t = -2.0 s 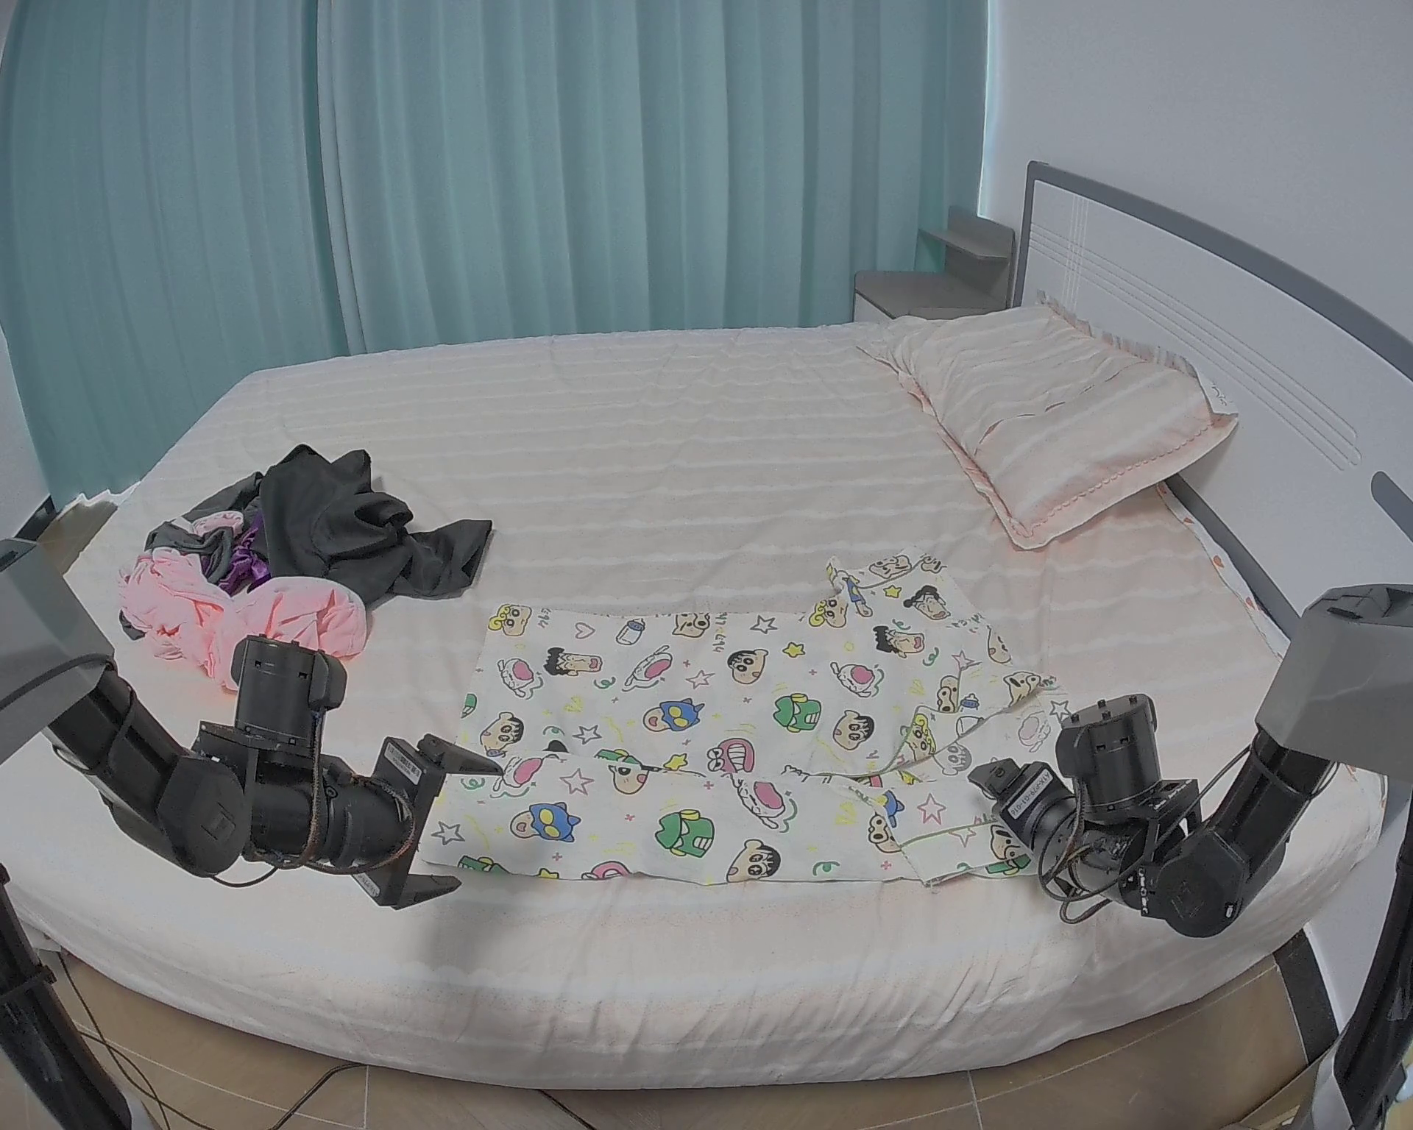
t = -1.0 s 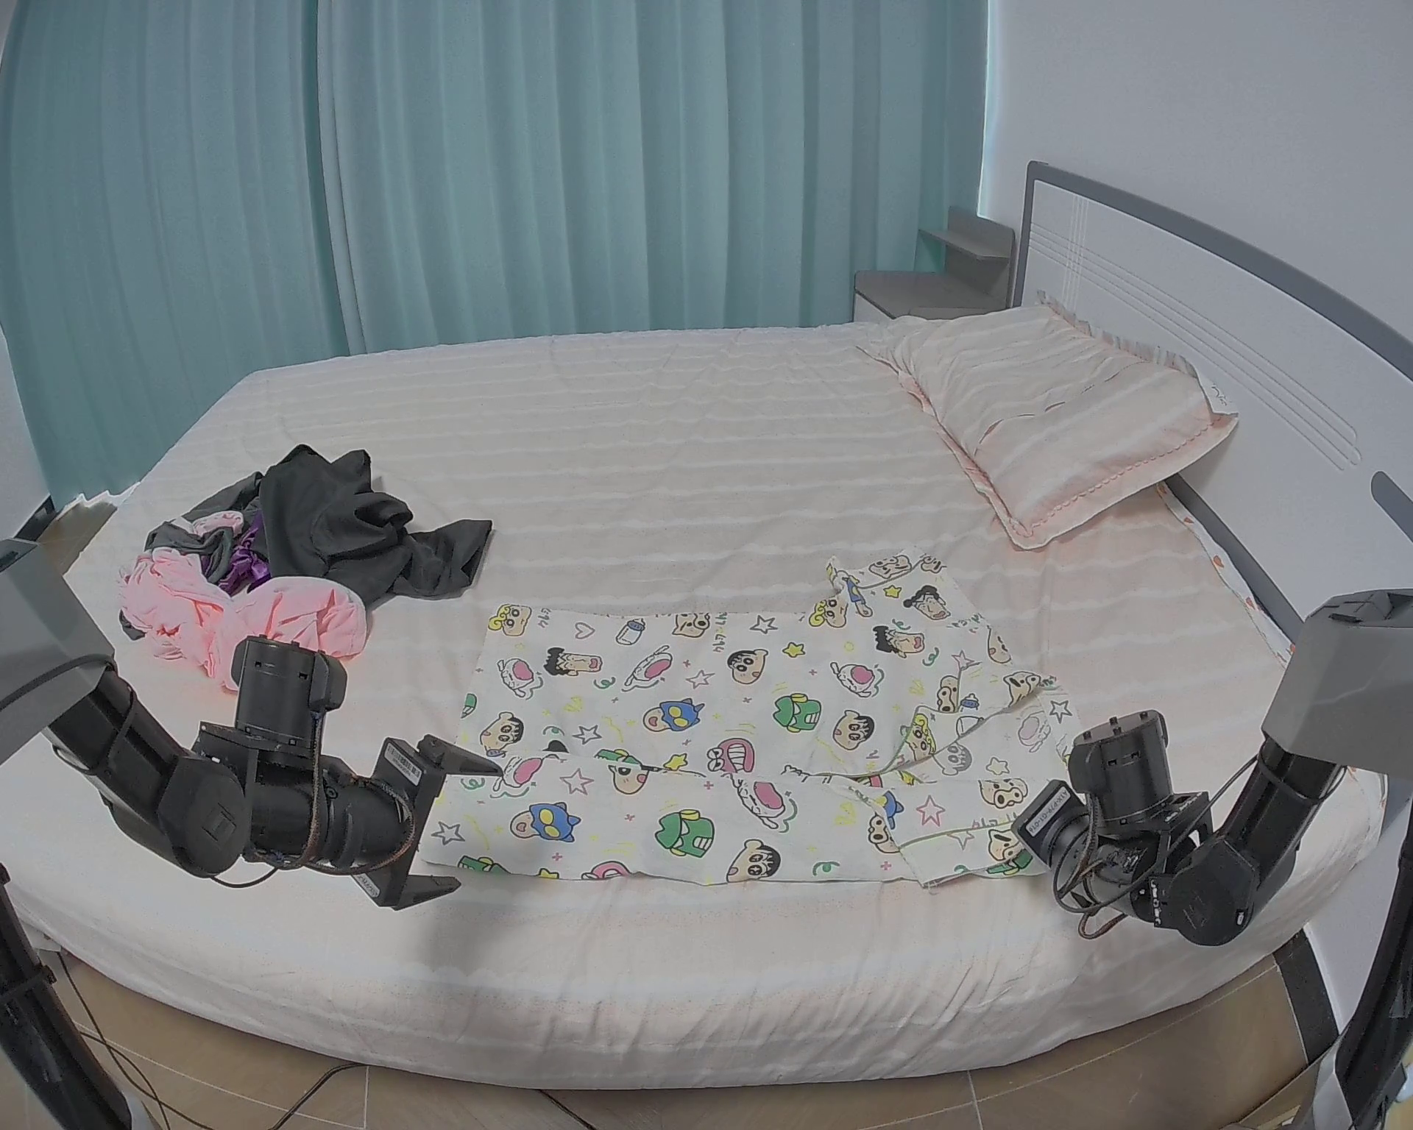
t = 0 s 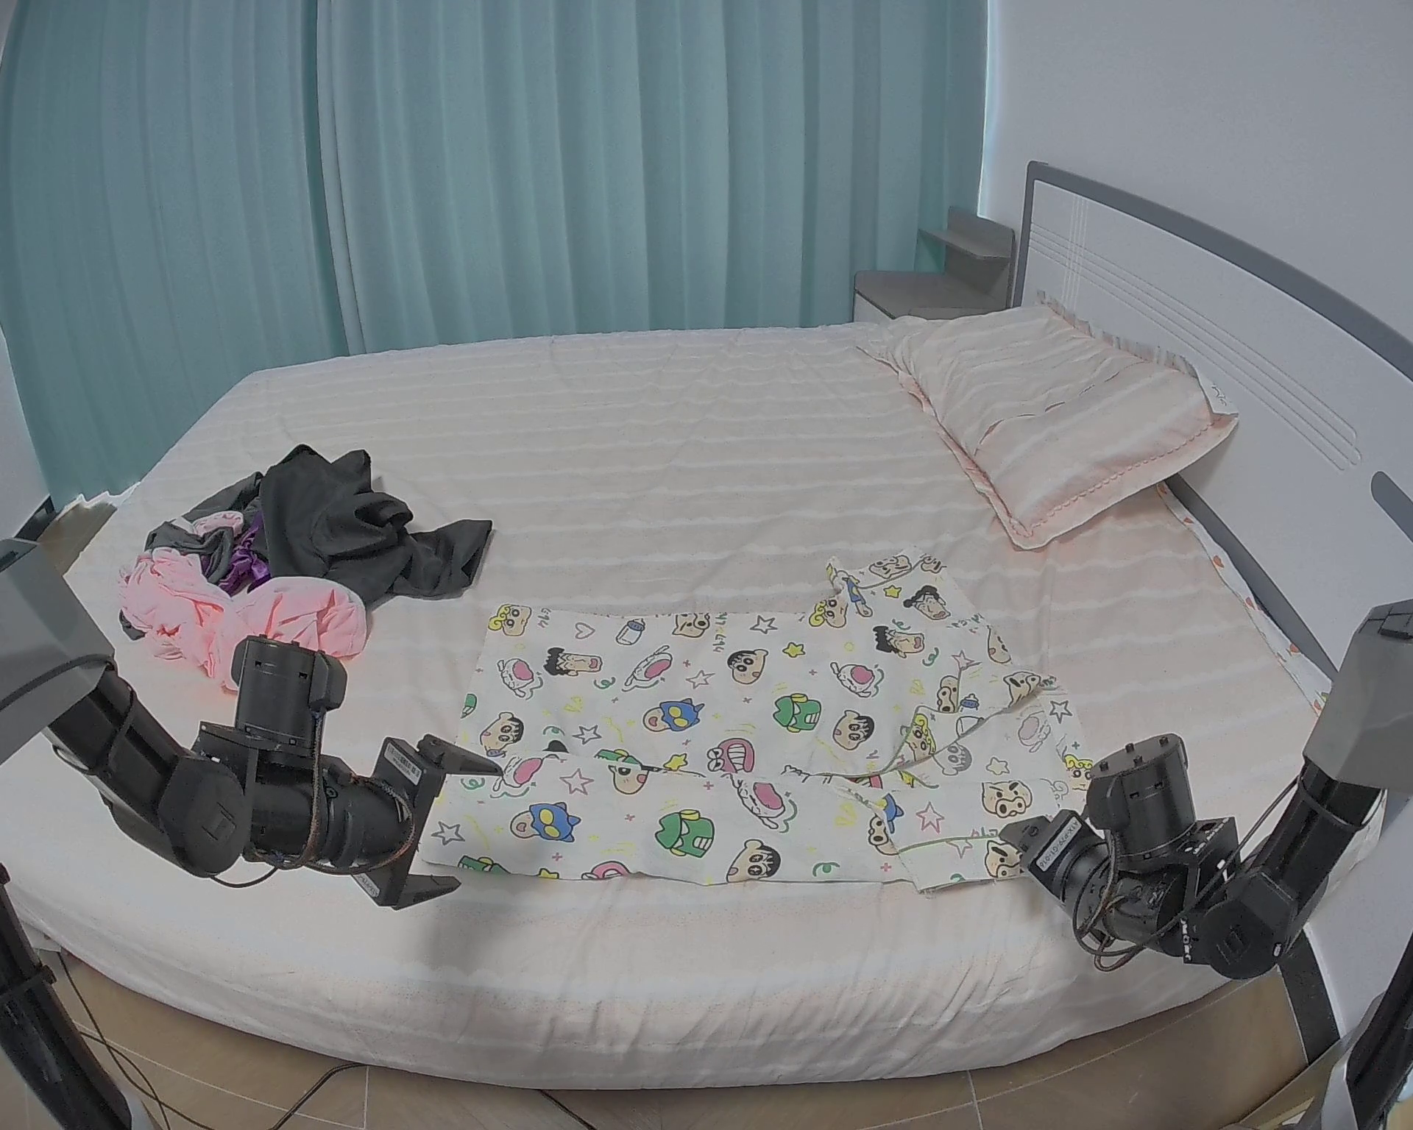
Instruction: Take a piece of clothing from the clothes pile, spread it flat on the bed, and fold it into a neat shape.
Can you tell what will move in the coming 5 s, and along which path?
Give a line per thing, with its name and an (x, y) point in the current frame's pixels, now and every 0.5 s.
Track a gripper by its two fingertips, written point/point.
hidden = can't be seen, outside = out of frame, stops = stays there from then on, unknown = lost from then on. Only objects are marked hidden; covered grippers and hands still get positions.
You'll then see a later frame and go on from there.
white cartoon-print shirt: (753, 739) (754, 758) (756, 777) (757, 797) (729, 799) (682, 812) (682, 823) (682, 834) stops
robot's left gripper: (459, 878)/(499, 774) (457, 881)/(500, 779) (455, 881)/(496, 779) (457, 887)/(500, 787) (460, 889)/(504, 788) (453, 875)/(496, 774) (451, 871)/(492, 771) (421, 831)/(459, 733) (357, 747)/(418, 679) (374, 699)/(439, 650) (393, 713)/(455, 670)
robot's right gripper: (1008, 832)/(1065, 891) (1044, 802)/(1109, 872) (1052, 822)/(1117, 886) (1052, 831)/(1118, 892) (1053, 831)/(1118, 891) (1053, 830)/(1118, 890) (1052, 833)/(1117, 894) (1052, 835)/(1117, 895) (1052, 836)/(1118, 895) (1053, 843)/(1119, 902) (1053, 848)/(1119, 906)

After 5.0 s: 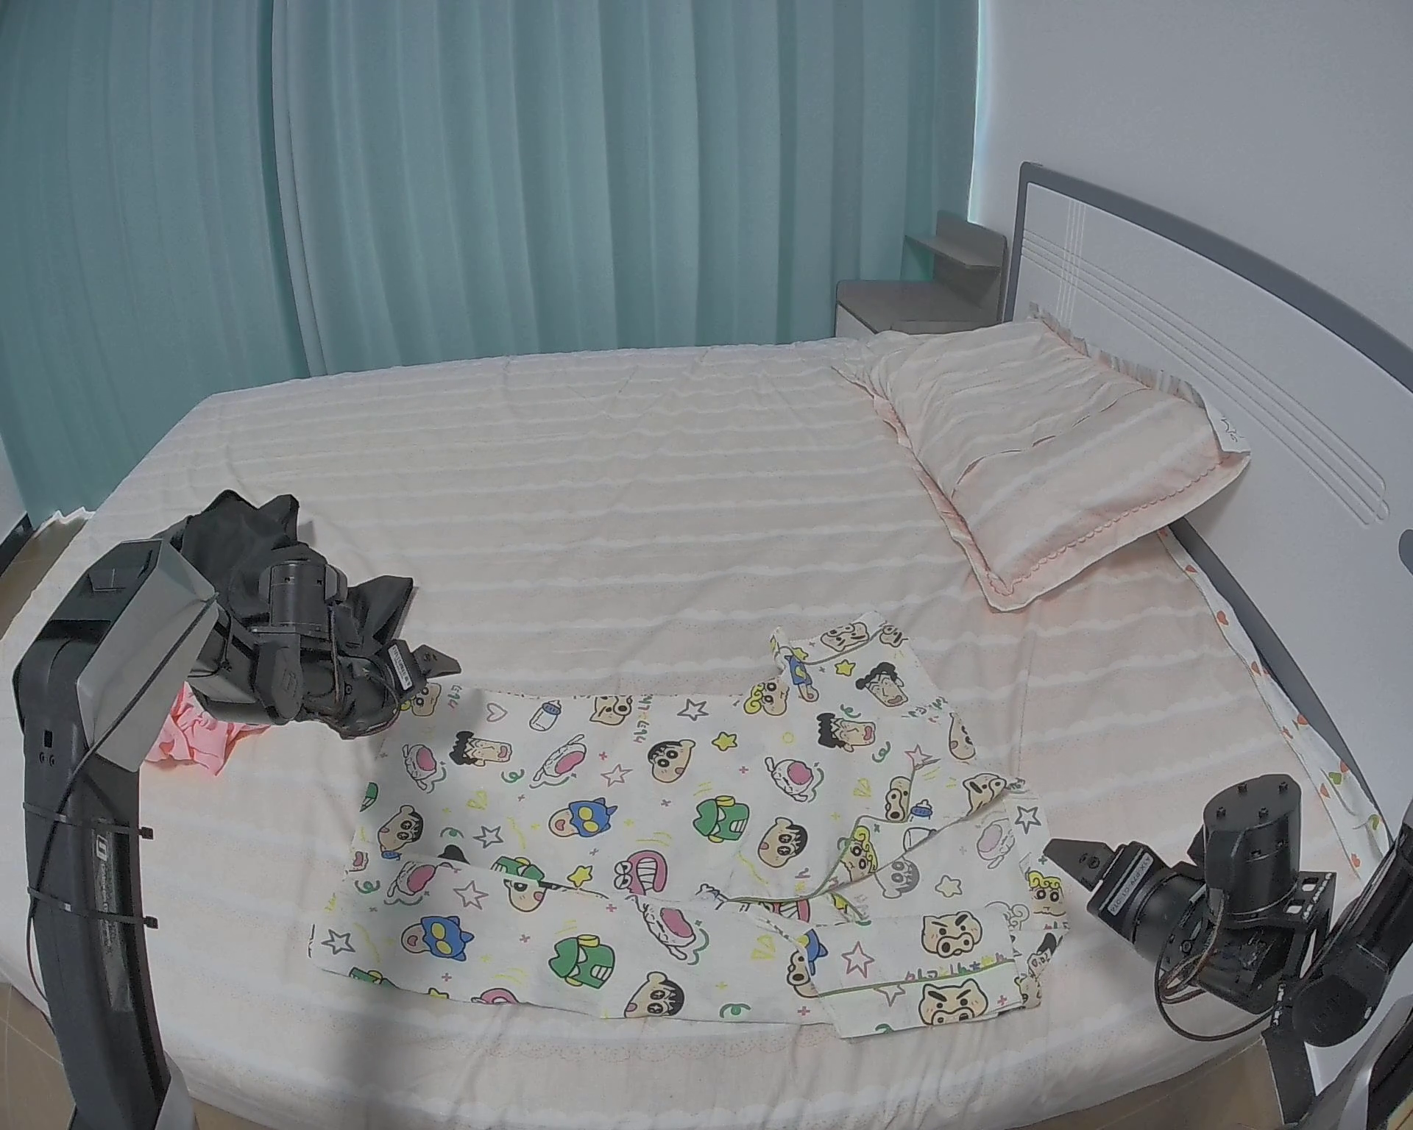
robot's left gripper: (393, 713)/(455, 670) (402, 721)/(457, 684) (423, 705)/(426, 703) (418, 707)/(421, 705) (430, 704)/(432, 702) (431, 700)/(433, 698) (406, 684)/(409, 682) (394, 673)/(396, 670) (394, 668)/(396, 665) (392, 675)/(395, 672) (386, 683)/(389, 680)
robot's right gripper: (1053, 848)/(1119, 906) (1052, 849)/(1118, 907) (1018, 737)/(1089, 793) (951, 606)/(1017, 661) (894, 648)/(962, 684) (863, 674)/(904, 690) (911, 653)/(913, 654) (919, 648)/(921, 649) (921, 647)/(923, 648) (927, 651)/(930, 652) (941, 656)/(944, 657)

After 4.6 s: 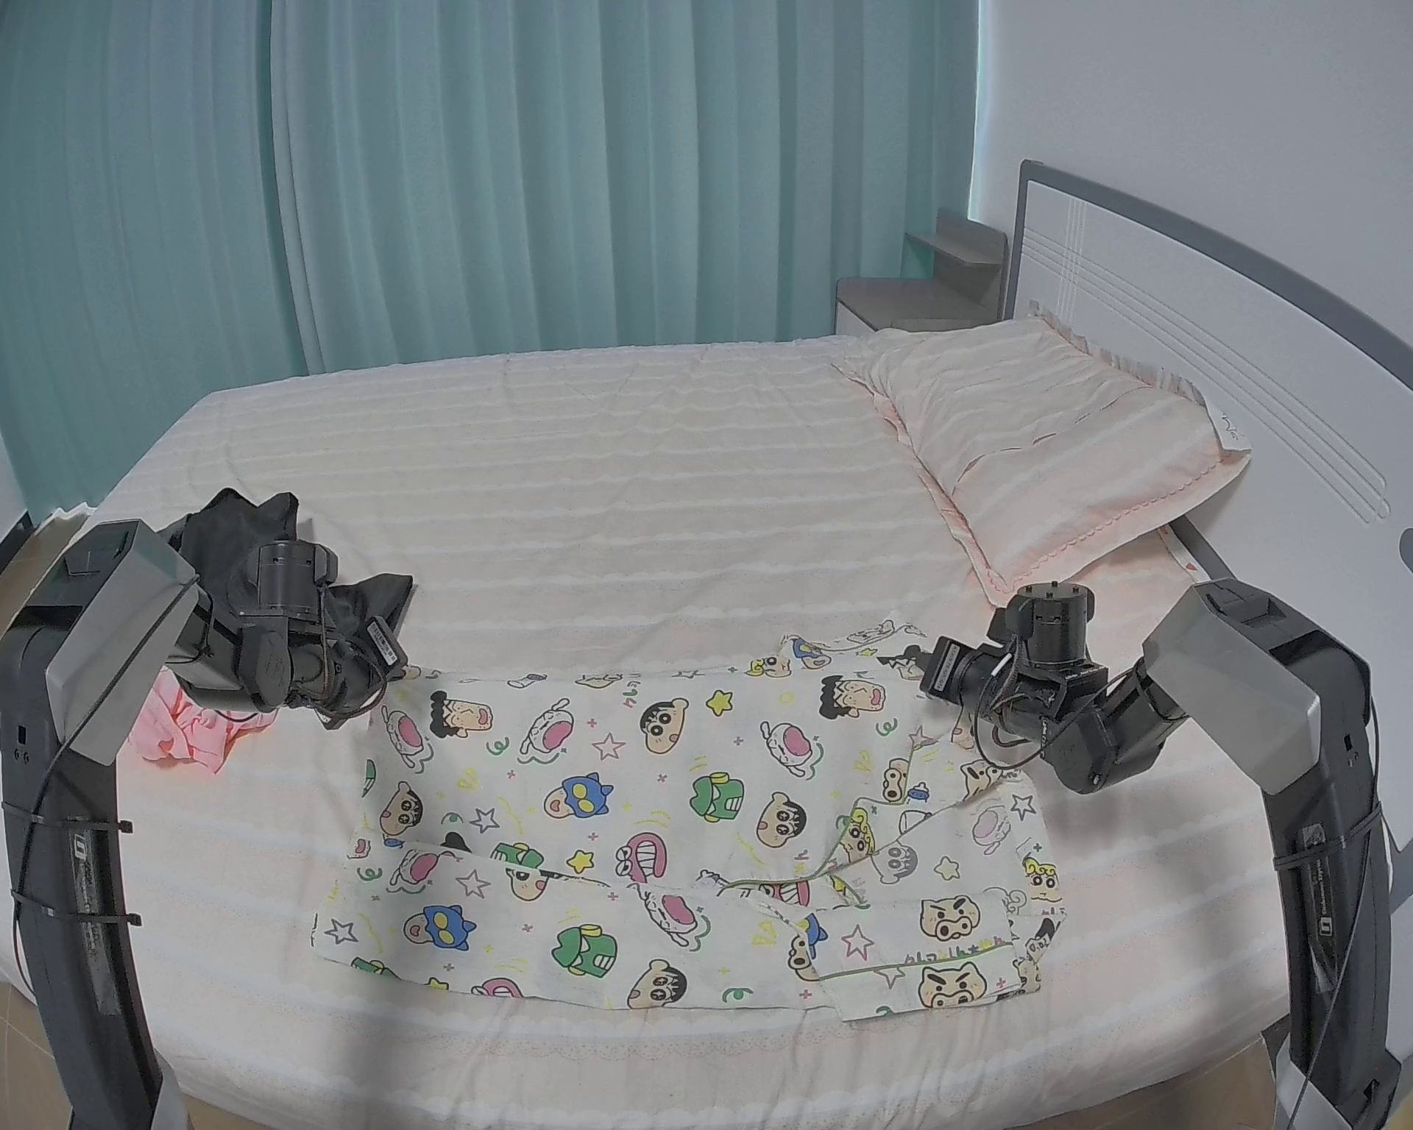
white cartoon-print shirt: (682, 832) (683, 849) (684, 865) (684, 881) (684, 892) (684, 896) stops
robot's left gripper: (391, 678)/(394, 675) (384, 685)/(387, 682) (377, 710)/(380, 707) (375, 770)/(378, 768) (377, 822)/(381, 821) (335, 859)/(405, 824) (302, 857)/(348, 792) (291, 856)/(323, 778) stops
robot's right gripper: (930, 657)/(933, 658) (944, 659)/(946, 660) (959, 701)/(961, 701) (963, 780)/(966, 780) (961, 849)/(964, 848) (953, 846)/(1024, 846) (975, 831)/(1041, 845) (942, 827)/(1002, 841) (1000, 865)/(1003, 866) (996, 878)/(1033, 886) (1008, 802)/(1082, 824)

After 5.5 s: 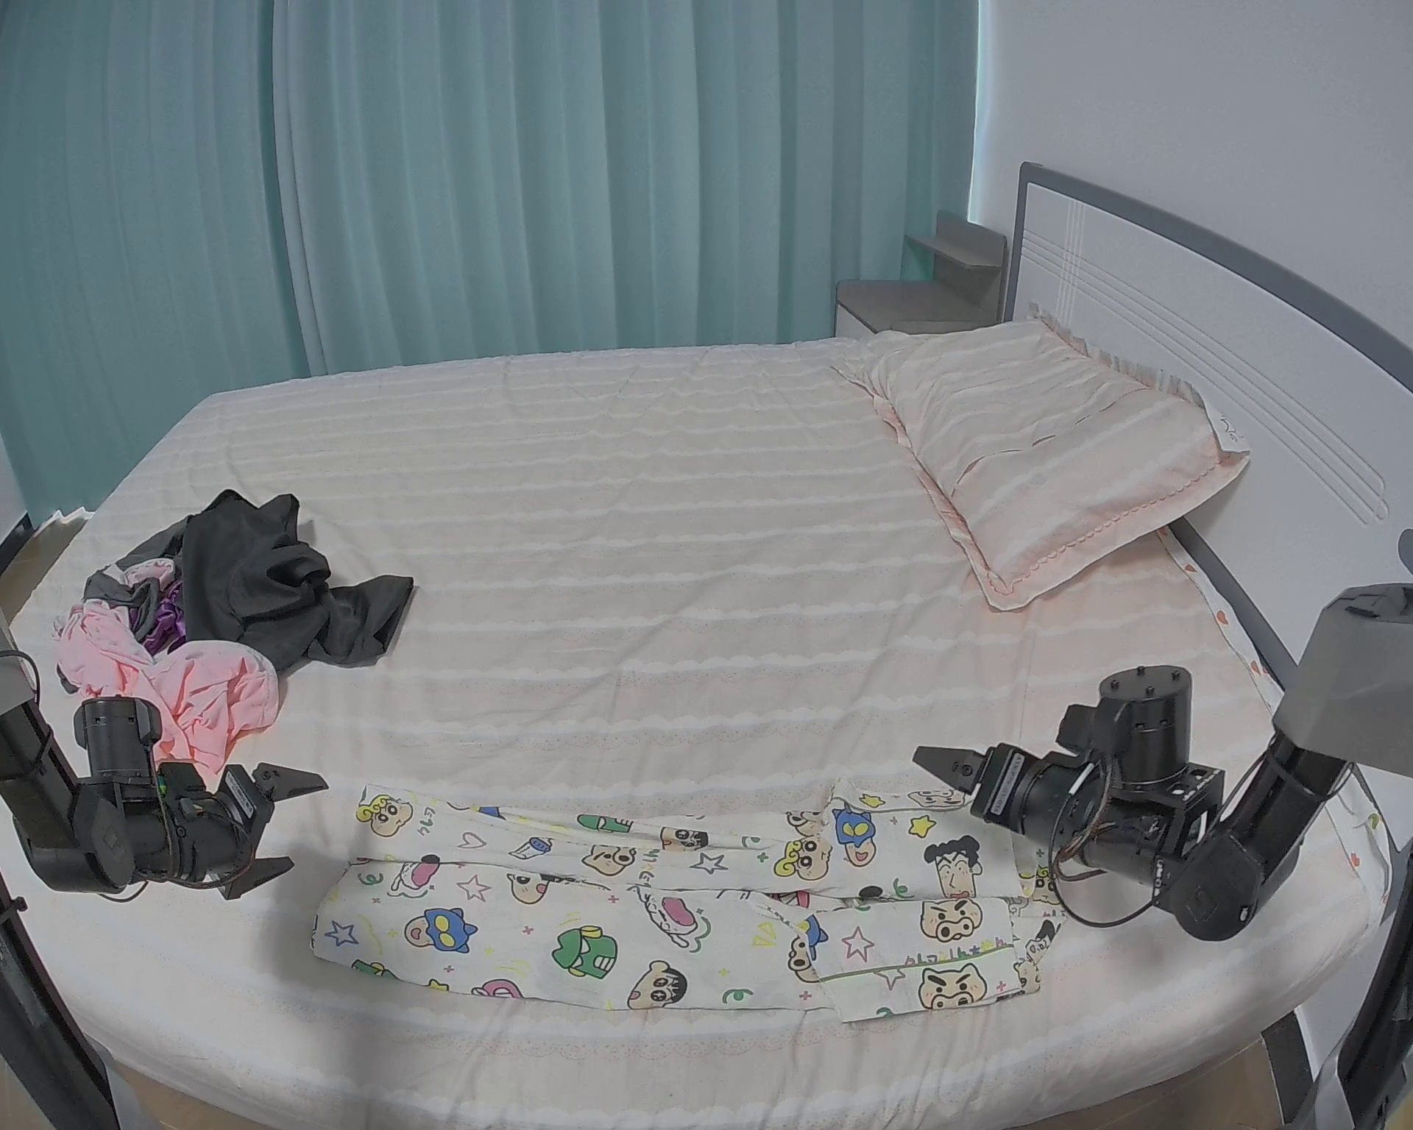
white cartoon-print shirt: (689, 907) (690, 892) (690, 878) (691, 863) (732, 867) (774, 870) (790, 872) stops
robot's left gripper: (291, 860)/(324, 785) (292, 860)/(325, 786) (299, 868)/(332, 794) (302, 871)/(336, 796) (300, 864)/(333, 790) (310, 876)/(347, 804) (420, 770)/(489, 721) (491, 749)/(578, 738) (489, 771)/(577, 765) (501, 783)/(557, 779) (507, 780)/(510, 780)
robot's right gripper: (922, 753)/(998, 787) (902, 804)/(976, 842) (971, 773)/(1042, 818) (998, 792)/(1065, 839) (999, 790)/(1066, 838) (995, 793)/(1062, 840) (981, 809)/(1051, 852) (948, 866)/(1025, 896) stops

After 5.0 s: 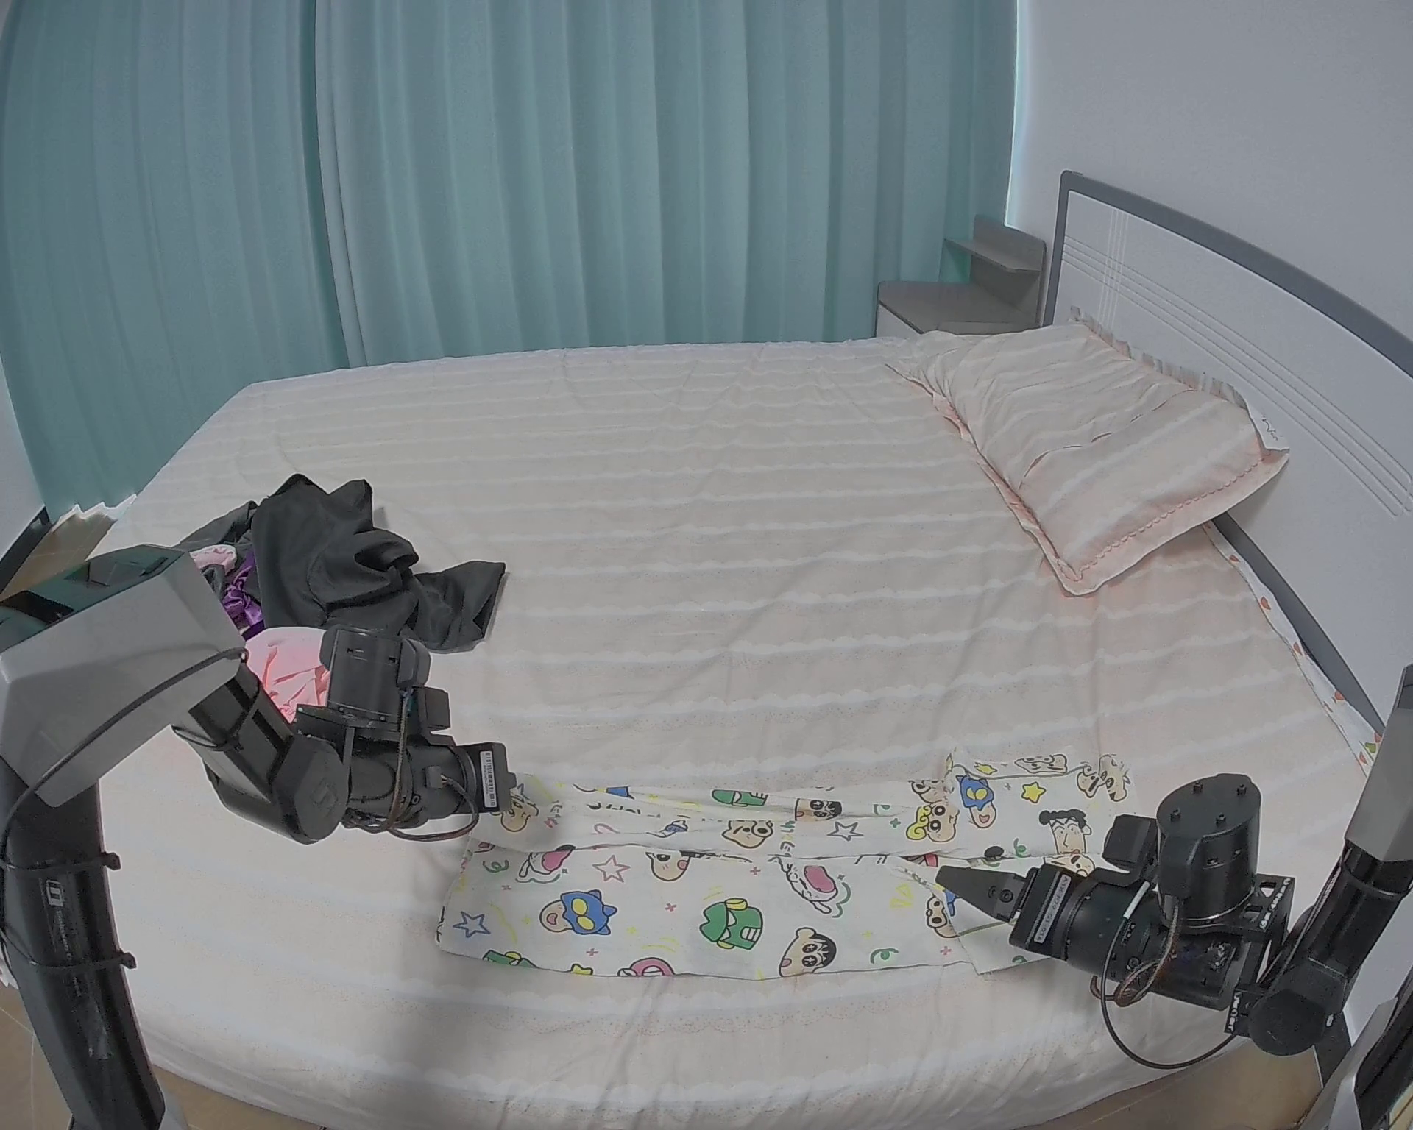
robot's left gripper: (507, 780)/(510, 780) (477, 811)/(481, 811) (472, 886)/(476, 886) (434, 898)/(520, 902) (439, 814)/(517, 782) (450, 829)/(530, 807) (456, 831)/(535, 808) (496, 822)/(499, 821) (496, 793)/(500, 792) (493, 735)/(496, 734) (485, 702)/(488, 700)

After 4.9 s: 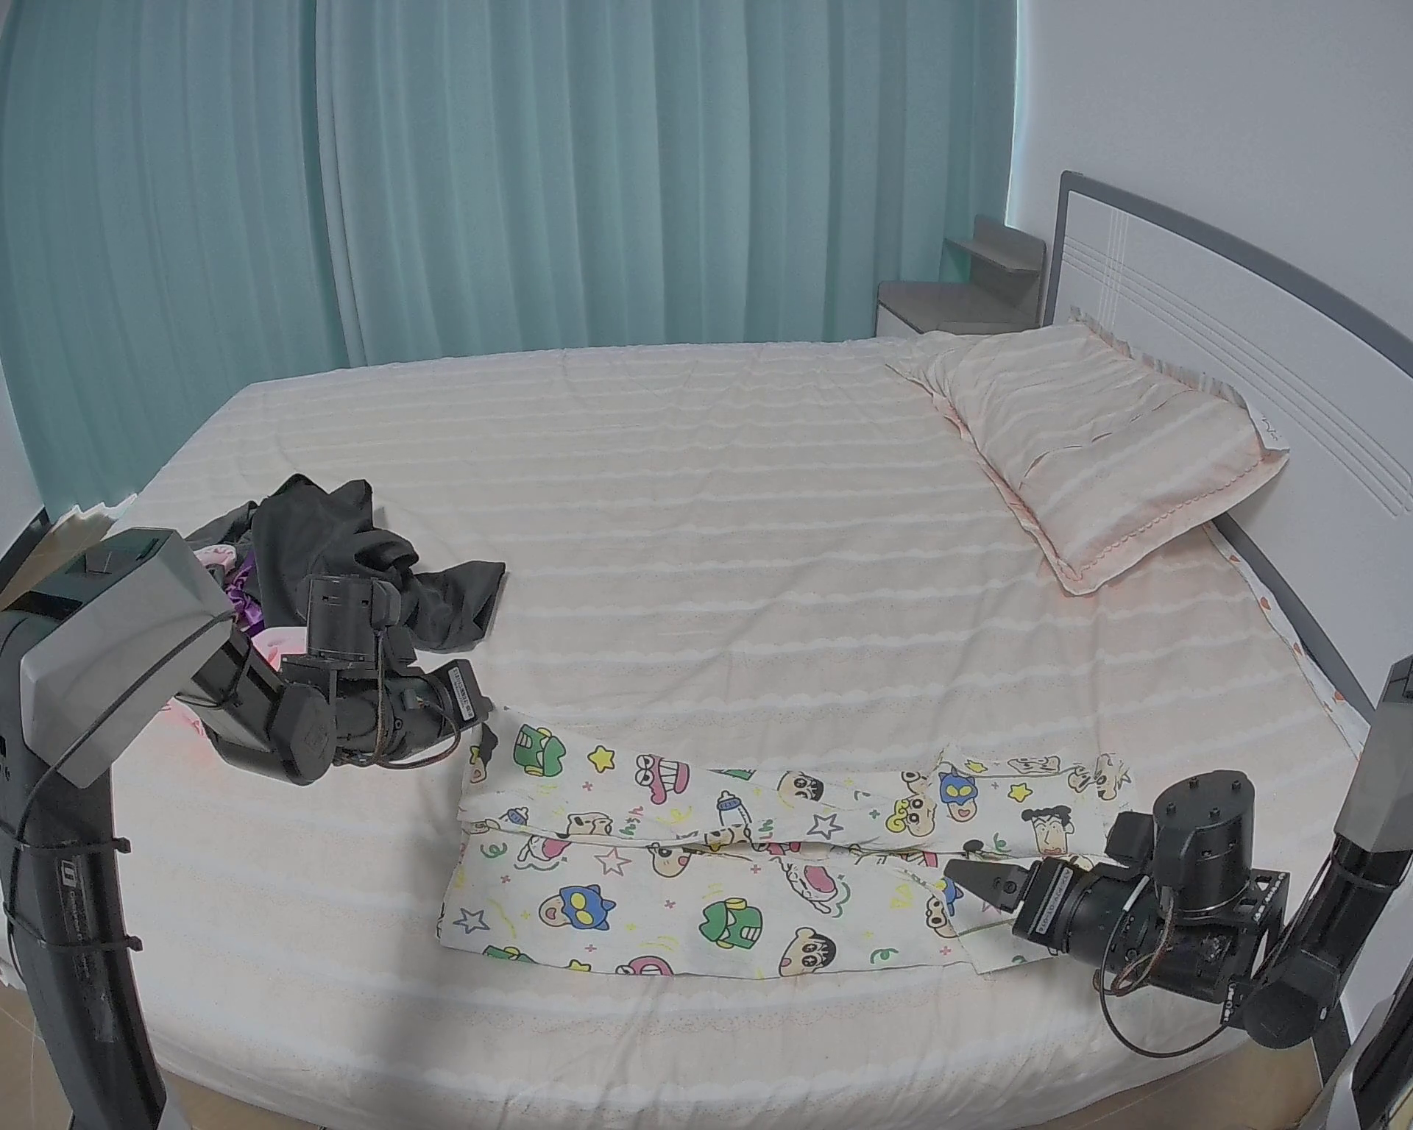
robot's left gripper: (483, 707)/(486, 705) (491, 713)/(494, 711) (445, 741)/(516, 696) (400, 797)/(459, 730) (408, 842)/(462, 764) (408, 846)/(464, 769) (426, 856)/(485, 782) (468, 845)/(540, 781) (487, 847)/(564, 786) (479, 855)/(557, 796) (468, 838)/(546, 772)
robot's right gripper: (953, 866)/(1029, 899) (982, 815)/(1051, 864) (1011, 790)/(1079, 843) (1046, 779)/(1120, 817) (1070, 784)/(1139, 807) (1063, 809)/(1077, 813) (1089, 796)/(1092, 797) stops

